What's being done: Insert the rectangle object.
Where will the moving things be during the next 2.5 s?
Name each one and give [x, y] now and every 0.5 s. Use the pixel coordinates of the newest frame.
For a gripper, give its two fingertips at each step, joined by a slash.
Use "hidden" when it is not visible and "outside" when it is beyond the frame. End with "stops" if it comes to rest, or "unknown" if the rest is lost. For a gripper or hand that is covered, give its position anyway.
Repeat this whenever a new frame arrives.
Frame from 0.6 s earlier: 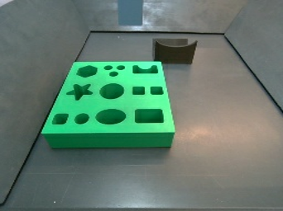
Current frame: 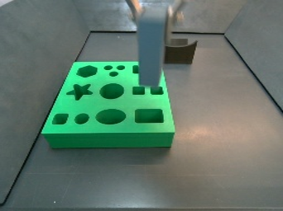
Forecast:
blue rectangular block: [151, 48] [165, 87] [163, 90] [160, 90] [156, 90] hidden
green shape-sorting board: [111, 103] [111, 103] [111, 103] [111, 103] [111, 103] [105, 103]
robot gripper: [138, 33]/[168, 35] [154, 74]/[180, 82] [154, 73]/[174, 84] [154, 72]/[167, 85] [154, 72]/[160, 86] [144, 87]/[145, 102]

